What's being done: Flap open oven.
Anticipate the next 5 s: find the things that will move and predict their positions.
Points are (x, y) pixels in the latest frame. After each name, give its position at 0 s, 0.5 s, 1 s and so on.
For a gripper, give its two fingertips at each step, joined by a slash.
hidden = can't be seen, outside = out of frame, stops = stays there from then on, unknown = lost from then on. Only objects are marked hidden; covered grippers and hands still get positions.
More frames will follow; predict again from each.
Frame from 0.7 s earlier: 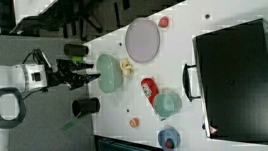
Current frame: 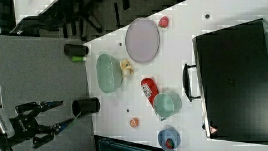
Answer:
oven door with black handle: (198, 82) (198, 82) (198, 82) (198, 82) (198, 82) (198, 82) (198, 82) (197, 82) (195, 82) (193, 82) (189, 81)
black two-finger gripper: (63, 103)/(75, 119) (85, 104)/(91, 114) (106, 105)/(110, 109) (131, 100)/(134, 103) (158, 93)/(162, 96) (181, 87)/(184, 89) (191, 85)/(194, 86) (195, 83)/(198, 85) (190, 83)/(194, 84) (185, 83)/(188, 83) (178, 81)/(181, 82)

